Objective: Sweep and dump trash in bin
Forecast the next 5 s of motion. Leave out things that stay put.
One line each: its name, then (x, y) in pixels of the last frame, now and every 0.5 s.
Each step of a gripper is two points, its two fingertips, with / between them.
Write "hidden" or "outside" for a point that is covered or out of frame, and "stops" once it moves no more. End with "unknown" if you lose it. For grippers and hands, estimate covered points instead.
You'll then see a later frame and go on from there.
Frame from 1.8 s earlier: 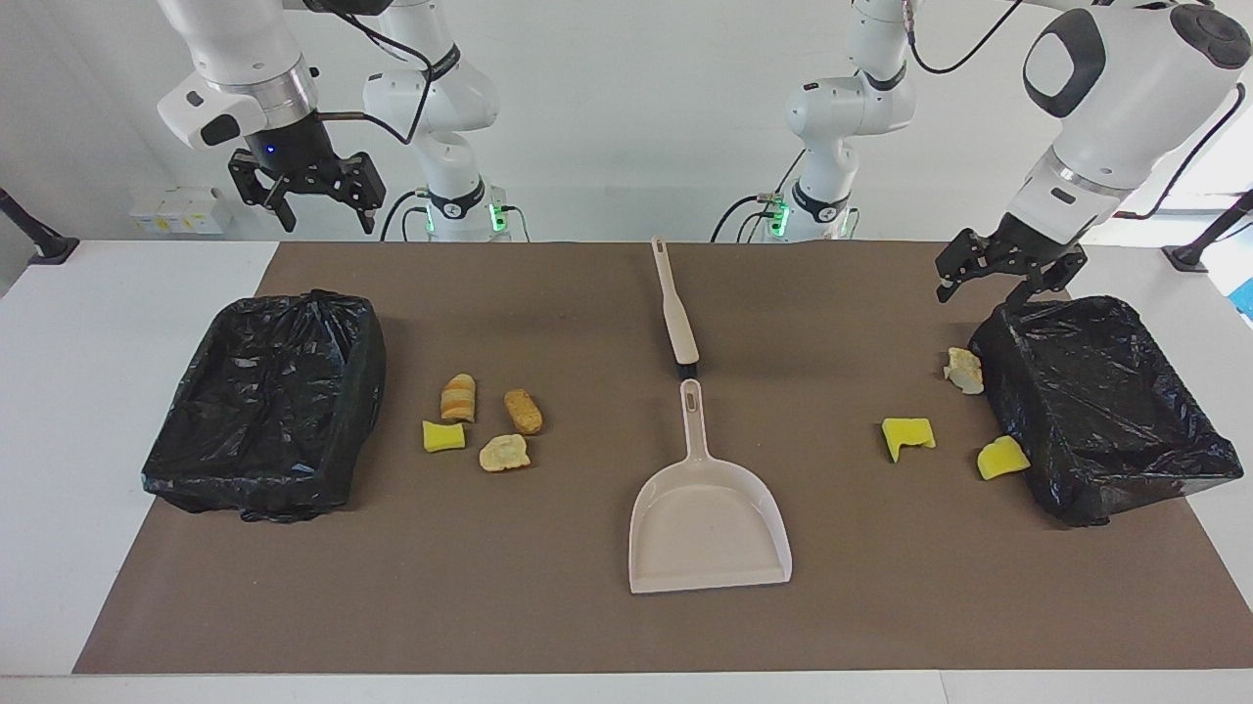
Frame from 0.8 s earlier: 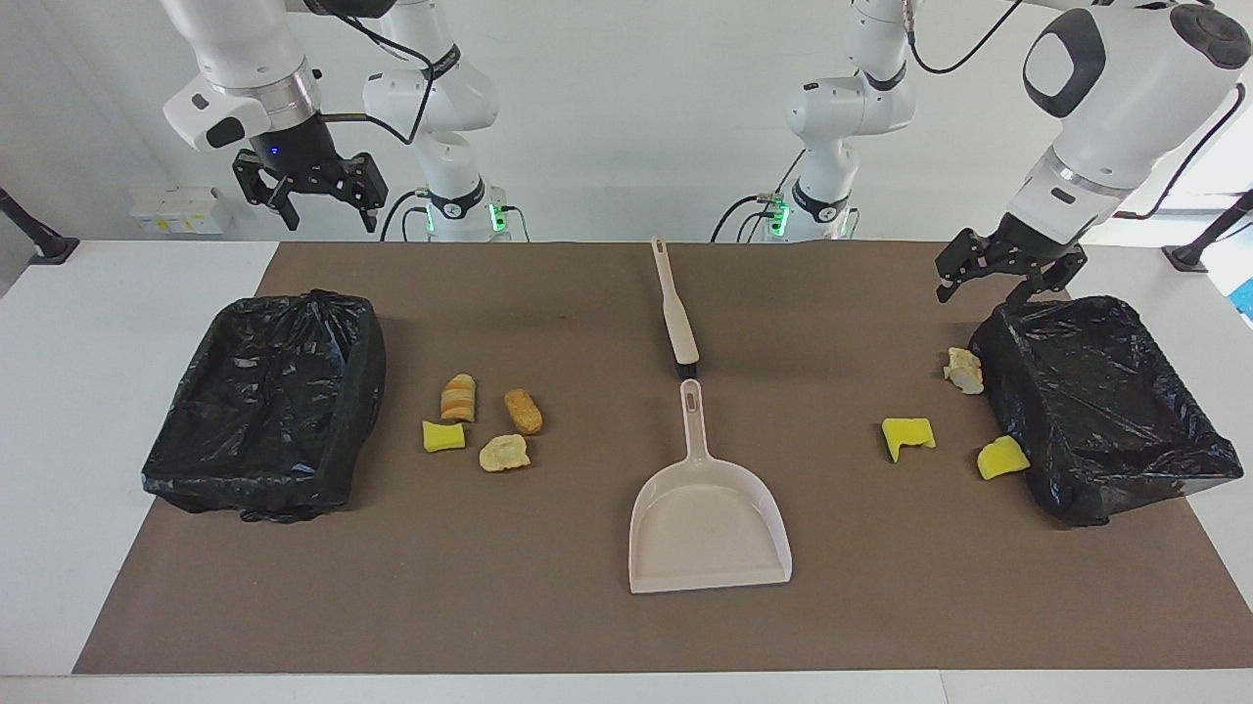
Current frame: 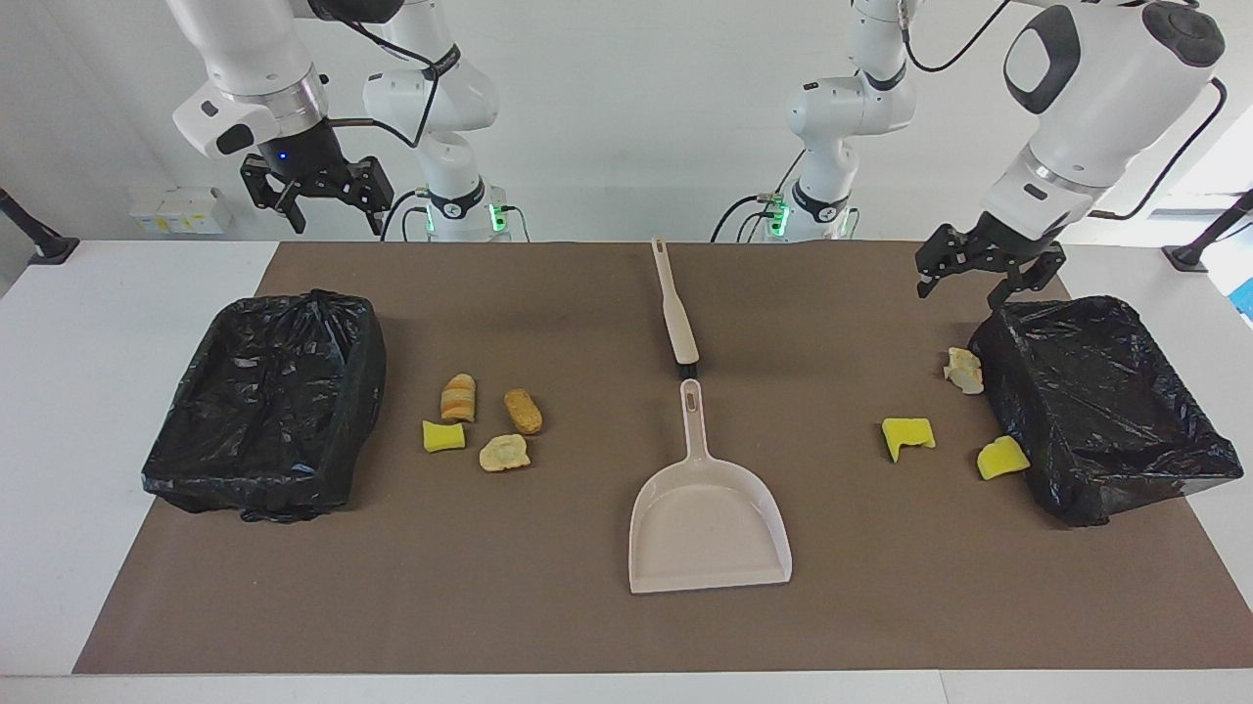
beige dustpan: (707, 512) (707, 512) (707, 512) (707, 512) (707, 512) (707, 512) (707, 512) (707, 512) (712, 514) (684, 457) (693, 404)
beige hand brush: (675, 315) (675, 315) (675, 315) (675, 315) (675, 315) hidden hidden (765, 301) (857, 337) (941, 399) (984, 441)
robot's left gripper: (898, 287)/(964, 300) (789, 263)/(851, 277) (728, 271)/(783, 277) (657, 282)/(704, 286) (647, 280)/(687, 282) (661, 283)/(674, 284) (687, 265)/(701, 264) (740, 261)/(754, 258) (826, 289)/(840, 286) (914, 350)/(930, 346) (983, 398)/(1000, 395)
robot's right gripper: (306, 231)/(377, 232) (313, 254)/(383, 254) (357, 360)/(426, 359) (496, 415)/(558, 417) (599, 405)/(658, 409) (651, 413)/(709, 413) (663, 419)/(716, 413) (679, 429)/(707, 425) (672, 431)/(691, 427) (617, 386)/(634, 376) (601, 357)/(610, 342)

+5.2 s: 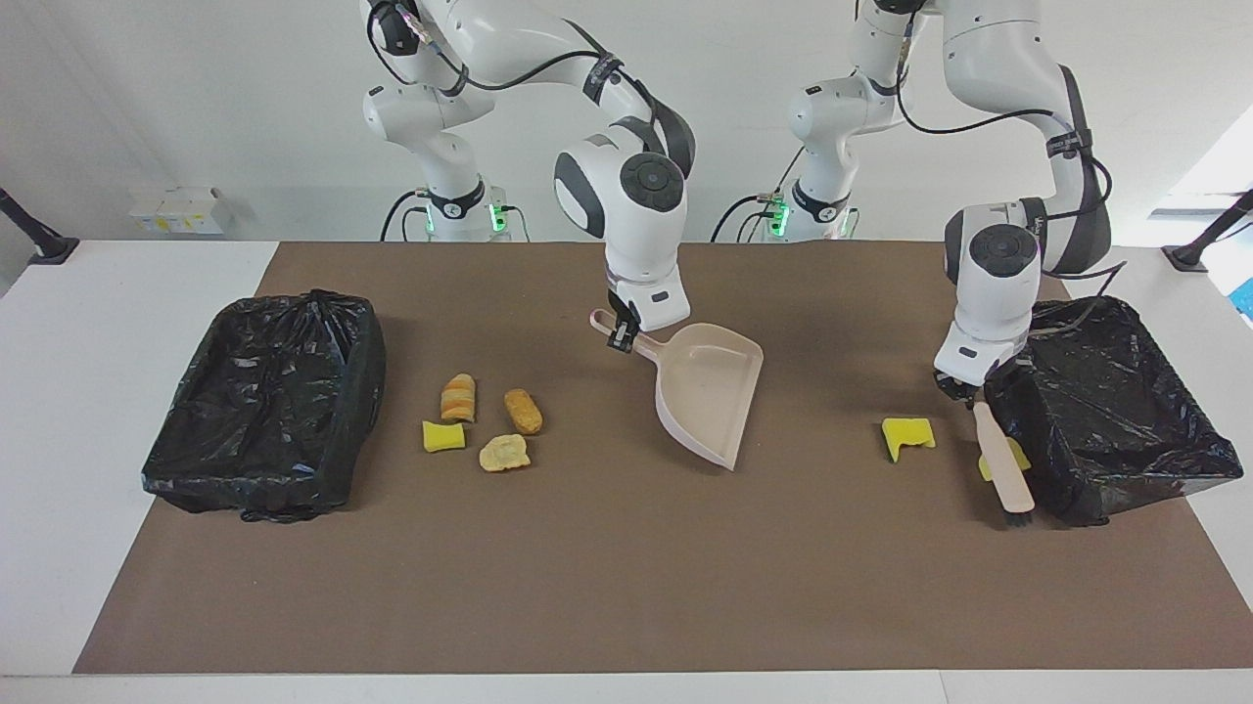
beige hand brush: (999, 456) (906, 437) (922, 373) (951, 353) (972, 339) (914, 362) (946, 351) (962, 345) (959, 348) stops
notched yellow sponge piece: (906, 434) (860, 420) (846, 415) stops
yellow sponge piece: (1002, 458) (893, 451) (875, 438) stops
robot's left gripper: (975, 403)/(992, 401) (883, 387)/(900, 386) (896, 323)/(912, 320) (945, 301)/(960, 295) (932, 308)/(947, 303) (886, 321)/(900, 317) (928, 300)/(943, 295) (948, 300)/(963, 295) (929, 313)/(943, 308) (885, 332)/(897, 326) (918, 308)/(933, 302)

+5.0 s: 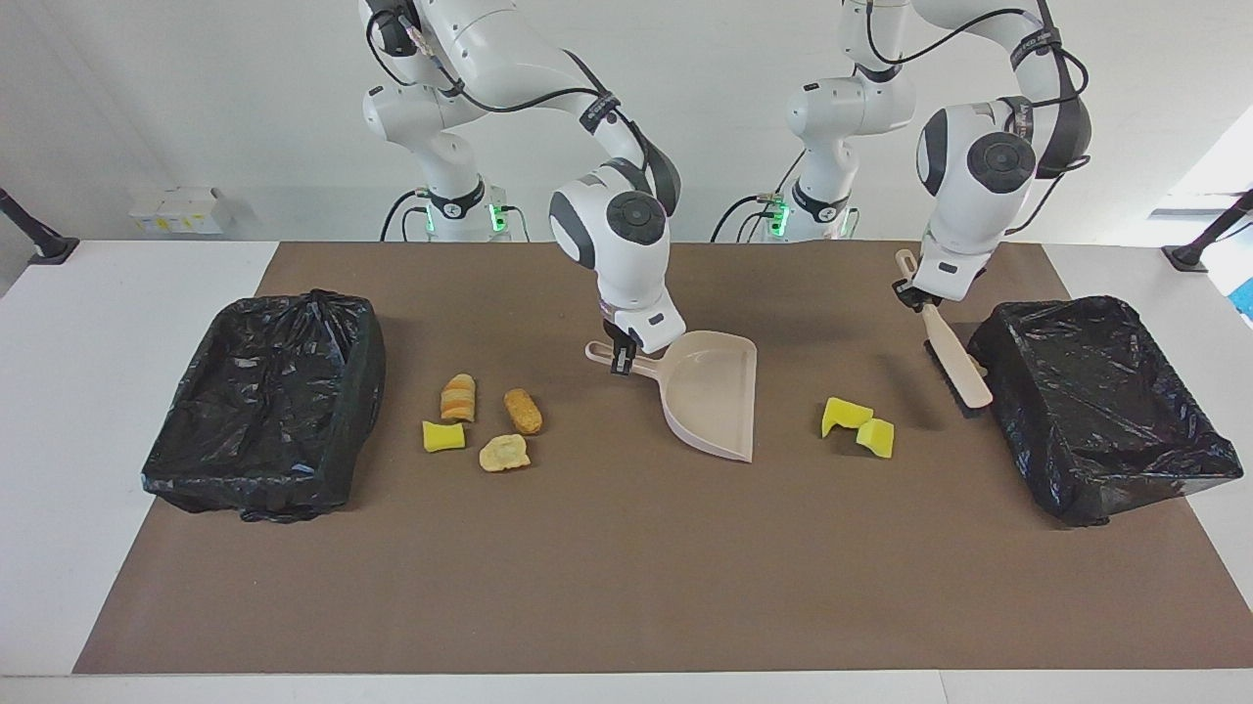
beige hand brush: (950, 350) (972, 337) (961, 338) (934, 354) (905, 371) (923, 355) (937, 343) (959, 315) (942, 336) (926, 347) (866, 368)
piece of bread: hidden (953, 362) (953, 360) (952, 361) (955, 358) (955, 362) (956, 362) (951, 362) (947, 365) (929, 375) (862, 404)
robot's left gripper: (916, 308)/(931, 303) (940, 292)/(955, 288) (925, 307)/(939, 301) (905, 318)/(917, 312) (865, 338)/(877, 331) (898, 310)/(913, 304) (941, 279)/(956, 273) (930, 280)/(944, 275) (914, 302)/(927, 297) (892, 317)/(904, 312) (842, 337)/(856, 333)

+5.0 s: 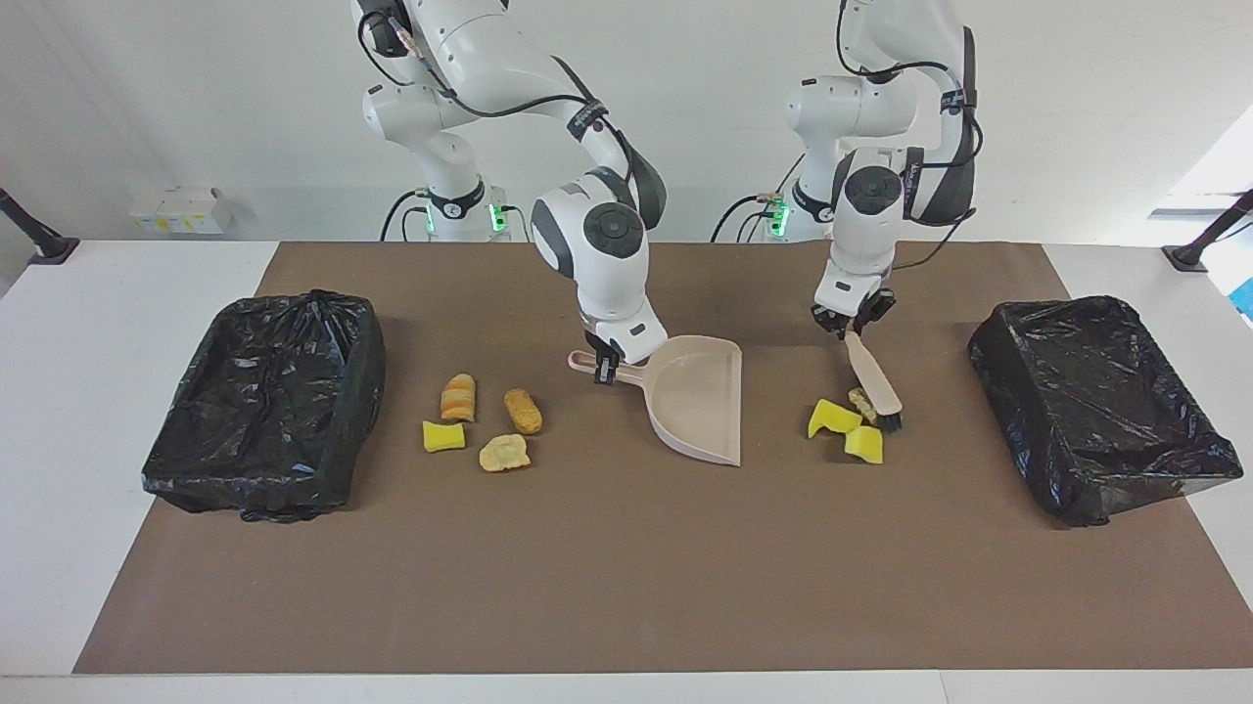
beige dustpan: (687, 393) (689, 395) (689, 395) (689, 395) (692, 394) (697, 393) (699, 393) (699, 393) (690, 393) (640, 395) (525, 379)
beige hand brush: (867, 368) (812, 372) (736, 354) (717, 342) (762, 361) (812, 406) (763, 401) (735, 384) (752, 380) (784, 371) (787, 359)
notched yellow sponge piece: (832, 417) (771, 414) (693, 402) (677, 400) (681, 402) (683, 400) (682, 396) (675, 382) (664, 383) (612, 383) (491, 367)
yellow sponge piece: (863, 444) (810, 455) (773, 452) (764, 452) (764, 452) (757, 450) (727, 434) (696, 398) (684, 393) (633, 393) (513, 378)
piece of bread: (863, 403) (798, 411) (716, 396) (698, 389) (702, 390) (710, 391) (712, 385) (708, 366) (699, 367) (653, 366) (541, 350)
robot's left gripper: (843, 336)/(857, 333) (800, 343)/(814, 343) (725, 319)/(739, 321) (716, 299)/(730, 301) (772, 318)/(787, 320) (819, 375)/(835, 377) (762, 355)/(776, 360) (747, 339)/(761, 344) (772, 330)/(788, 333) (789, 321)/(805, 323) (775, 311)/(791, 312)
robot's right gripper: (607, 382)/(610, 366) (609, 377)/(613, 362) (609, 377)/(613, 362) (609, 377)/(613, 362) (610, 376)/(615, 360) (617, 367)/(624, 352) (618, 364)/(625, 350) (618, 364)/(625, 349) (617, 364)/(624, 350) (573, 364)/(582, 349) (426, 351)/(437, 334)

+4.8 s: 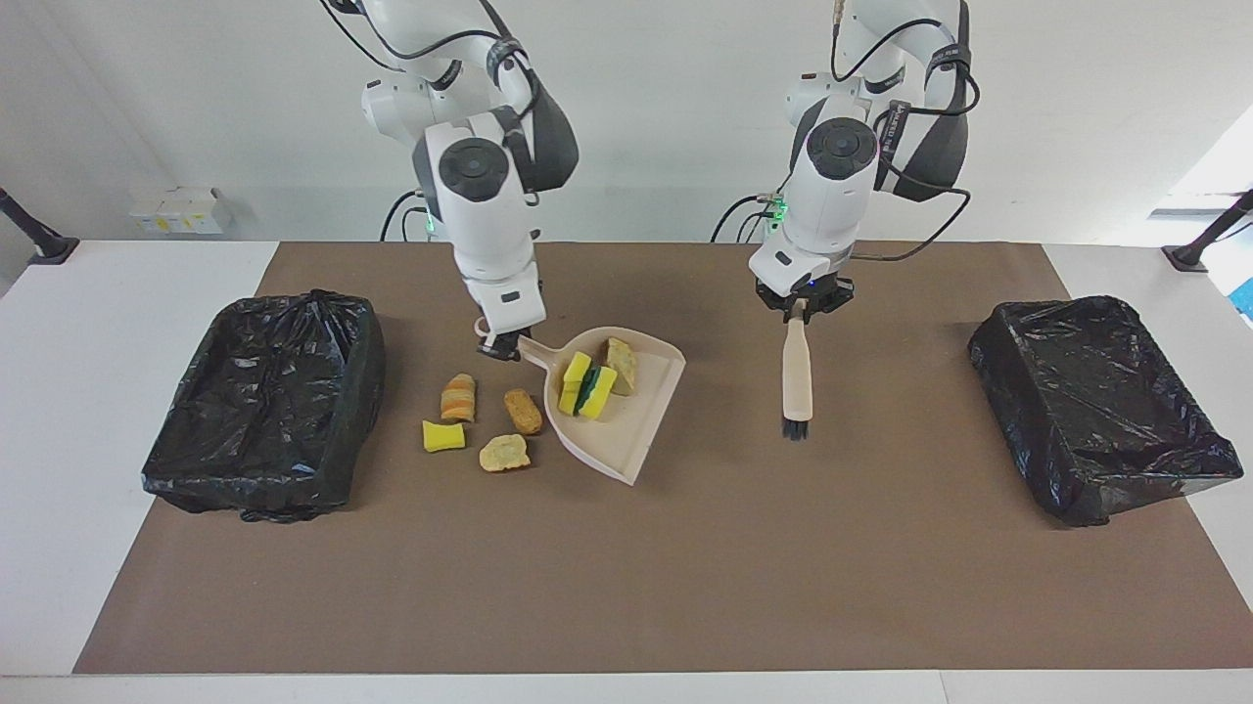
beige dustpan: (605, 393) (441, 365) (252, 333) (185, 354) (170, 365) (174, 353) (184, 333) (194, 312) (342, 361) (515, 436) (615, 473)
beige hand brush: (795, 368) (777, 351) (750, 338) (719, 316) (697, 310) (690, 309) stops
notched yellow sponge piece: (576, 383) (402, 349) (209, 315) (165, 339) (189, 355) (218, 367) (247, 377) (275, 387) (286, 391) stops
yellow sponge piece: (597, 391) (425, 363) (235, 329) (191, 362) (203, 380) (222, 394) (242, 407) (263, 420) stops
piece of bread: (621, 366) (457, 334) (272, 305) (217, 327) (231, 342) (251, 351) (271, 357) (290, 363) stops
robot's left gripper: (789, 319)/(805, 320) (771, 304)/(787, 305) (745, 290)/(759, 292) (698, 264)/(712, 266) (689, 270)/(702, 271) (691, 273)/(704, 274) (688, 274)/(704, 275) (672, 274)/(719, 279) (708, 309)/(759, 310) (785, 346)/(840, 344) (889, 327)/(949, 327)
robot's right gripper: (508, 357)/(518, 341) (338, 324)/(351, 306) (135, 291)/(151, 274) (41, 321)/(56, 304) (43, 338)/(54, 319) (35, 337)/(43, 317) (14, 276)/(26, 256) (165, 261)/(184, 246) (357, 300)/(380, 292) (513, 336)/(535, 336) (642, 384)/(662, 385)

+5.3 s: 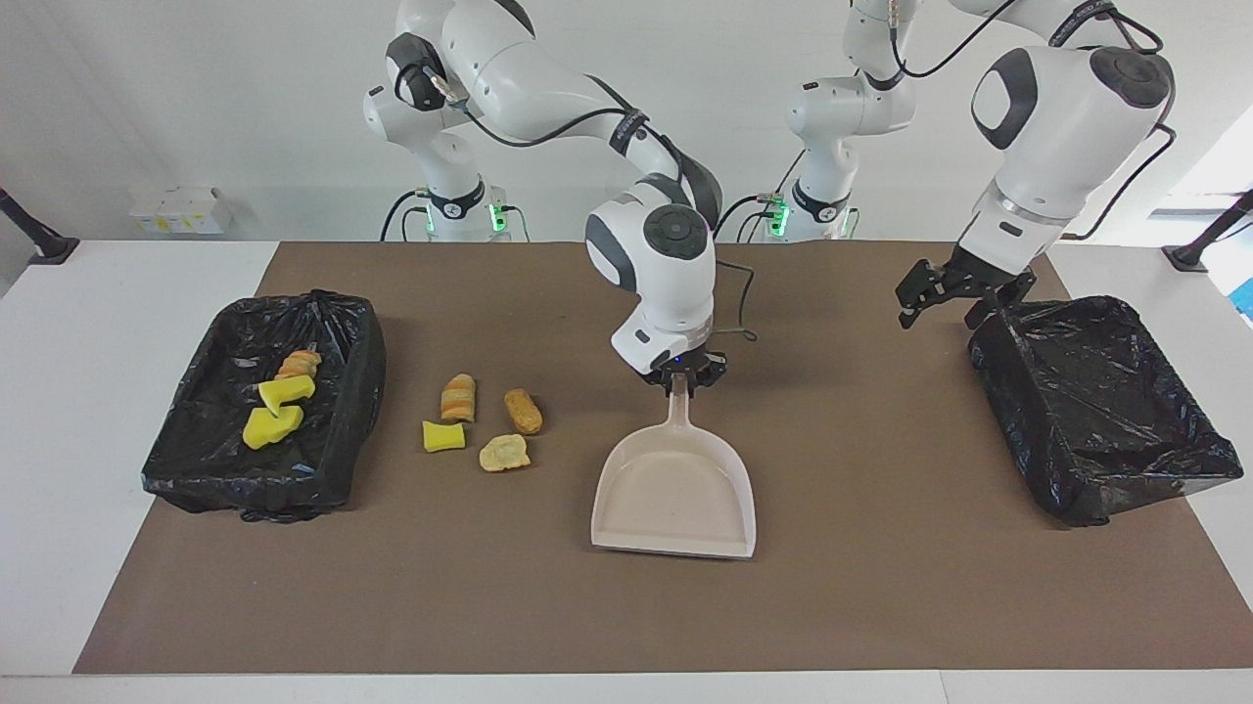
beige dustpan: (673, 483) (709, 493) stops
beige hand brush: hidden hidden (685, 311) (685, 311) (685, 311) (686, 311) (687, 311) (683, 311) (560, 293) (440, 357) (409, 379)
robot's left gripper: (924, 319)/(984, 318) (974, 304)/(1036, 305) (965, 291)/(1029, 294) (972, 287)/(1036, 289) (959, 283)/(1024, 287) (951, 283)/(1017, 287) (946, 282)/(1014, 287) (913, 297)/(982, 307) (808, 376)/(873, 395) (710, 413)/(769, 429) (682, 406)/(736, 416)
robot's right gripper: (685, 402)/(704, 402) (693, 407)/(722, 407) (662, 306)/(719, 306) (684, 250)/(734, 249) (671, 264)/(717, 267) (674, 268)/(714, 270) (690, 269)/(702, 269) (670, 255)/(683, 256) (560, 240)/(575, 241) (432, 301)/(448, 302) (412, 329)/(427, 330)

